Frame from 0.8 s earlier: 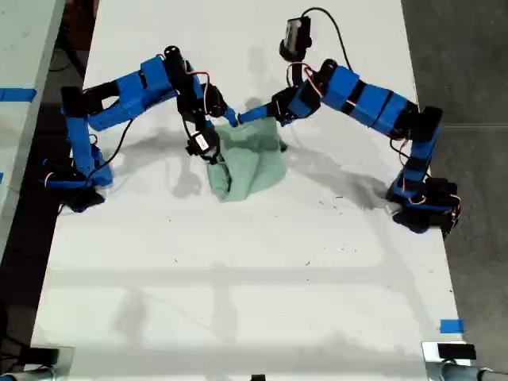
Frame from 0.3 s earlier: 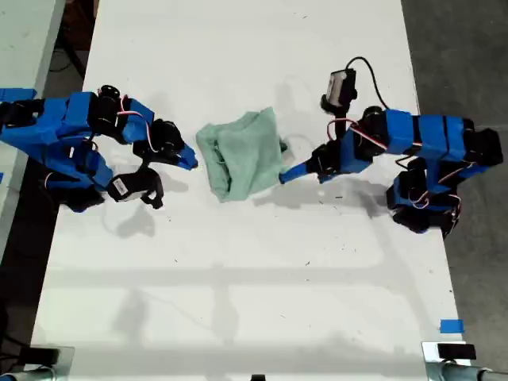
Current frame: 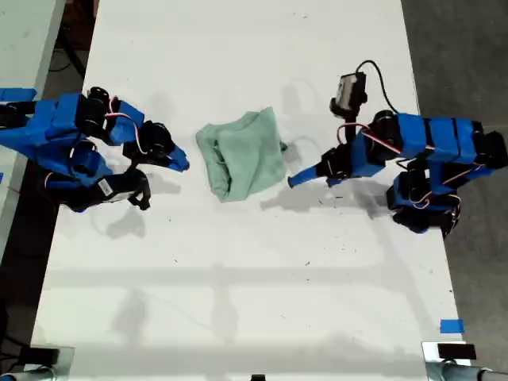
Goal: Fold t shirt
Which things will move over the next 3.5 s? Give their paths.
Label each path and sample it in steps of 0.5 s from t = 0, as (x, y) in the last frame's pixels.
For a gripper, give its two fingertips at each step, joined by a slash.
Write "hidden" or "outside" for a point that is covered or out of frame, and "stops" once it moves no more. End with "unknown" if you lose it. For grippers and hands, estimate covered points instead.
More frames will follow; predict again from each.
robot's left gripper: (191, 166)/(191, 166) (155, 177)/(155, 177) (167, 201)/(168, 201) (169, 209)/(170, 209) (168, 214)/(171, 213) (172, 208)/(174, 207) stops
robot's right gripper: (328, 183)/(296, 182) (357, 209)/(335, 203) (356, 219)/(341, 217) (358, 223)/(345, 223) stops

